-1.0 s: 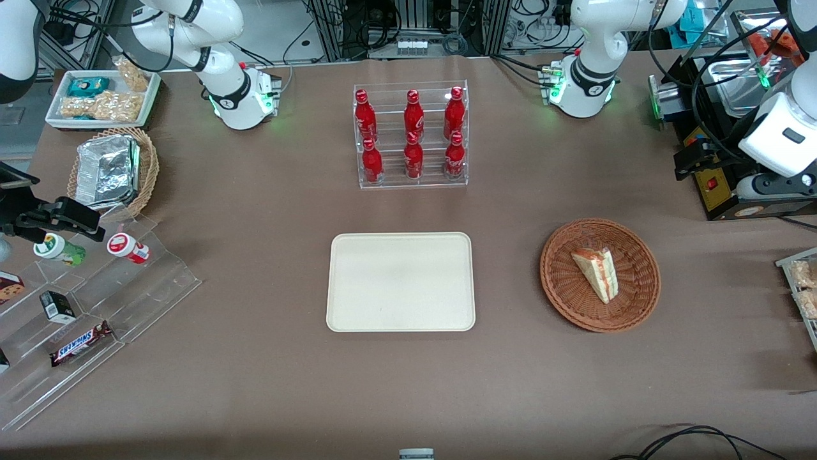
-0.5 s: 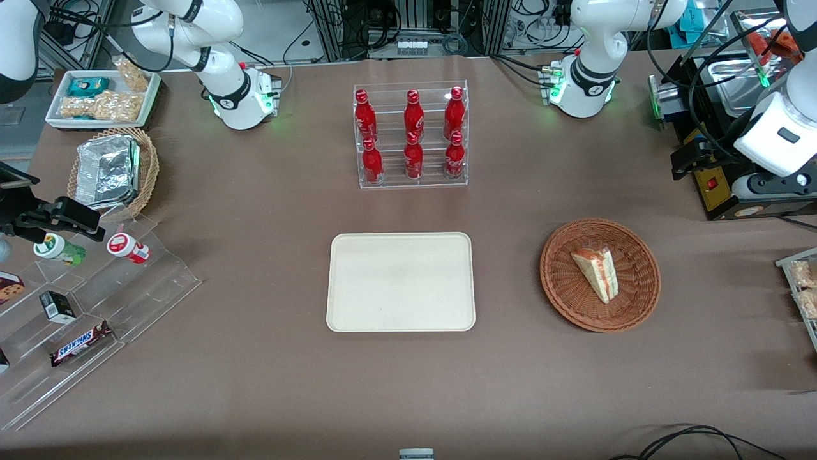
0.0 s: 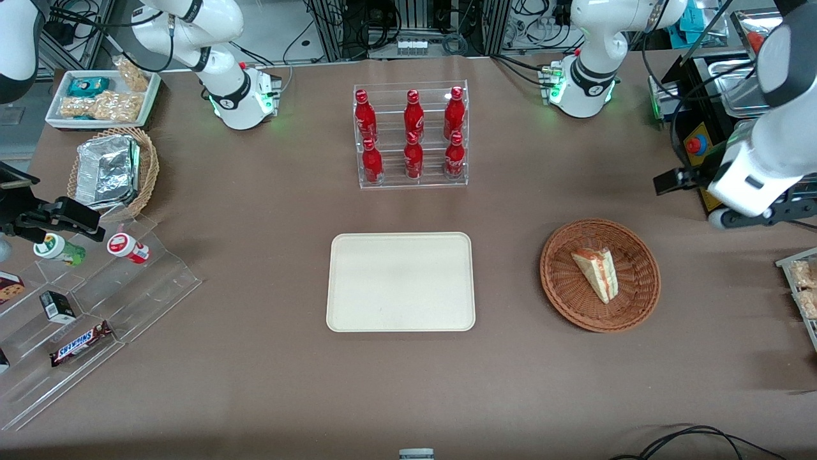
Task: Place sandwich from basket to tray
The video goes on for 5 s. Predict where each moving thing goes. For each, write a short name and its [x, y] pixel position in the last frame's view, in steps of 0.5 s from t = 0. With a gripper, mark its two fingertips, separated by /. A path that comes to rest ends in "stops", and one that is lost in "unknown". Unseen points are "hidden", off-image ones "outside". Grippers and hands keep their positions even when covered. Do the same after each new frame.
triangular sandwich: [597, 273] [597, 273] [597, 273] [597, 273] [597, 275] [592, 281] [506, 268] [453, 271] [425, 286] [410, 289] [403, 282]
gripper: [659, 190]/[708, 182] [623, 239]/[662, 224] [606, 269]/[636, 250] [592, 281]/[619, 263] [585, 280]/[609, 262] [588, 281]/[598, 271] [517, 259]/[524, 257] [432, 242]/[437, 242] [418, 275]/[425, 274] [401, 274]/[412, 272] [395, 272]/[413, 270]

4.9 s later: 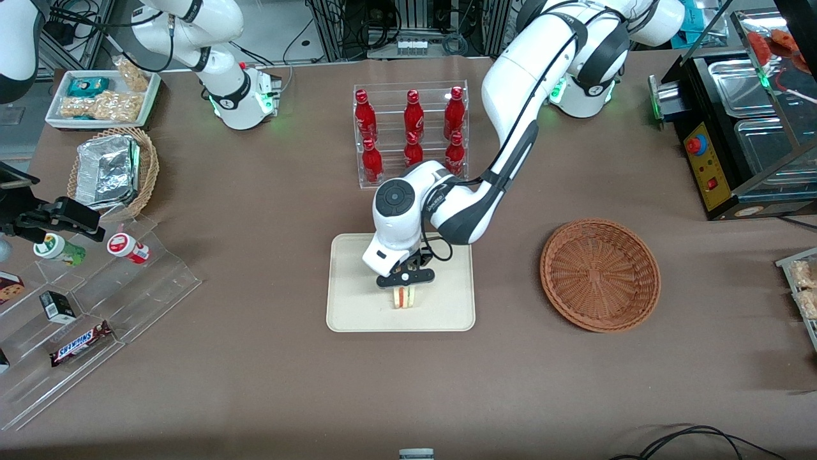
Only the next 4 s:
gripper: [396, 272]/[412, 270] [387, 273]/[421, 268] [447, 256]/[489, 250] [566, 208]/[616, 203] [634, 180]/[682, 171] [671, 159]/[725, 156] [657, 156]/[712, 155] [665, 154]/[720, 153] [668, 153]/[724, 150]

